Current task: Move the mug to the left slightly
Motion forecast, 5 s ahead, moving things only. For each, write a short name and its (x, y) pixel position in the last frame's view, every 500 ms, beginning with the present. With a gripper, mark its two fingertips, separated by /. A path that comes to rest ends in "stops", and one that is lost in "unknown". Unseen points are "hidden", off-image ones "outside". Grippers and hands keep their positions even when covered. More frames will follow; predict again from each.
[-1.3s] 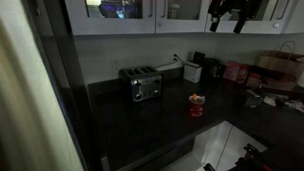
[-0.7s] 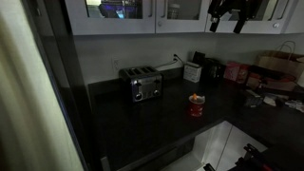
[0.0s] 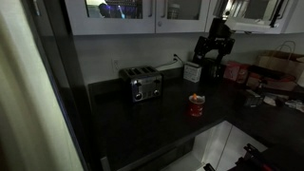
red patterned mug: (196, 106) (196, 106) (196, 106) (196, 106) (196, 106) (196, 106) (195, 106) (190, 107) (183, 108) (181, 110) (183, 113)
gripper: (215, 63)/(199, 64) (205, 85)/(192, 88) (199, 91)/(188, 95) (198, 97)/(187, 100) (195, 102)/(184, 105) (193, 104)/(186, 106) (190, 105)/(189, 105) (184, 104)/(182, 105) (173, 103)/(172, 103) (178, 108)/(176, 108) (179, 108)/(176, 109)

